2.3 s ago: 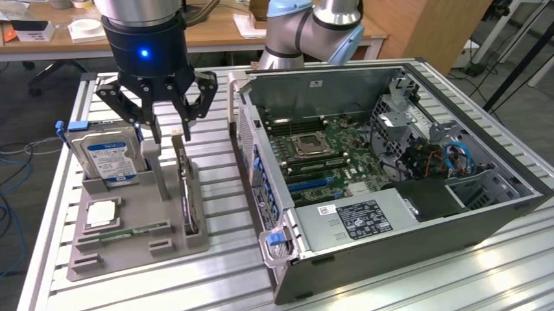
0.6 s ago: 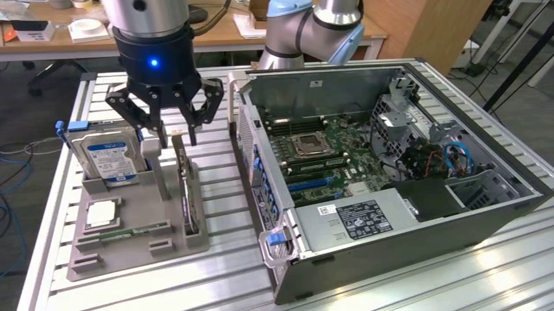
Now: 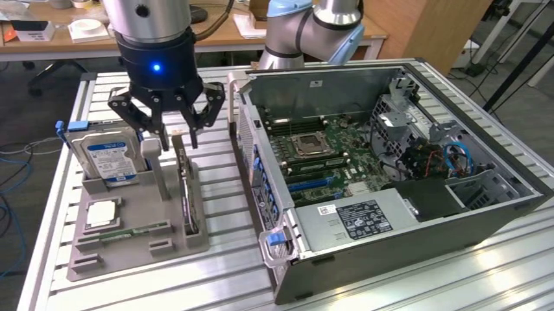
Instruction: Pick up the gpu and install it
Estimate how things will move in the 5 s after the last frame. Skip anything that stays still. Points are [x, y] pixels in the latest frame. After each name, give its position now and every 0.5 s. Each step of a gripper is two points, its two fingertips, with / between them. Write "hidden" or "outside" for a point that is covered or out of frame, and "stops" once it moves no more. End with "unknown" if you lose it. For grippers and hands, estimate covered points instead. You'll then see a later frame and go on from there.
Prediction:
gripper: [194, 146]/[168, 148] [194, 149]/[169, 151] [195, 154]/[169, 156] [196, 157]/[170, 160] [196, 160]/[170, 163] [197, 163]/[171, 166] [197, 166]/[171, 169] [197, 168]/[172, 171] [198, 170]/[172, 173] stops

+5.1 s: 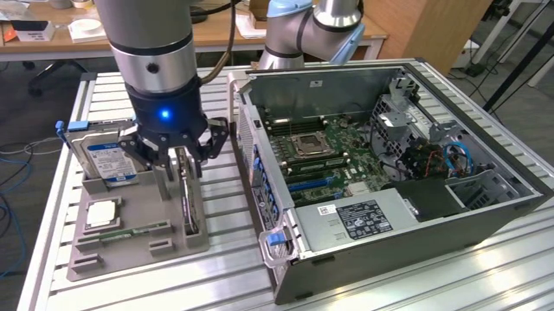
gripper: [198, 175]/[173, 178] [199, 178]/[174, 181] [198, 181]/[174, 184] [196, 179]/[173, 182] [193, 183]/[170, 186] [194, 186]/[171, 189] [194, 189]/[172, 192] [195, 192]/[172, 195] stops

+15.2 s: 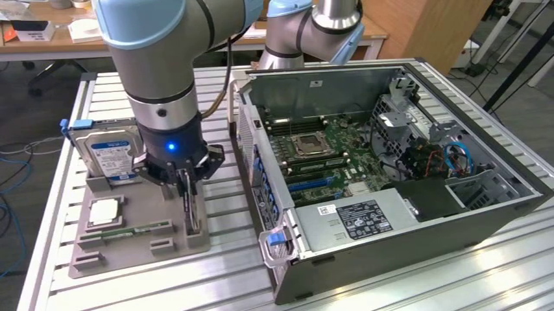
graphics card: [188, 186] [187, 184] [186, 181] [186, 179] [185, 178] [185, 178] [185, 178] [185, 177] [184, 175] [184, 171] [183, 167]
gripper: [193, 192]/[184, 194] [193, 190]/[183, 191] [192, 187]/[182, 188] [192, 184]/[182, 185] [192, 183]/[181, 185] [192, 183]/[181, 184] [192, 183]/[181, 184] [191, 182]/[181, 184] [191, 180]/[181, 182] [190, 177]/[180, 178] [190, 173]/[179, 174]

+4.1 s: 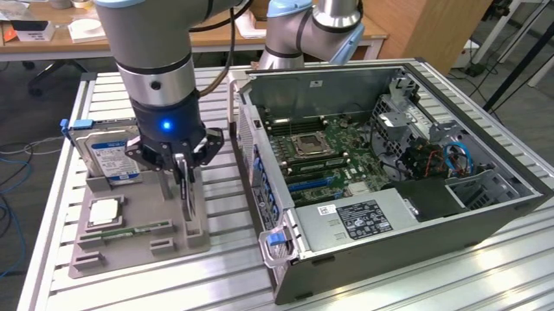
graphics card: [184, 175] [184, 170] [183, 166] [182, 162] [181, 160] [181, 158] [180, 156] [180, 154] [179, 151] [179, 149] [179, 146]
gripper: [191, 180]/[181, 181] [190, 176]/[180, 178] [190, 172]/[179, 173] [189, 168]/[178, 170] [188, 164]/[177, 165] [188, 161]/[177, 162] [188, 161]/[176, 162] [188, 161]/[176, 162] [188, 160]/[176, 161] [187, 157]/[176, 158] [186, 154]/[175, 155]

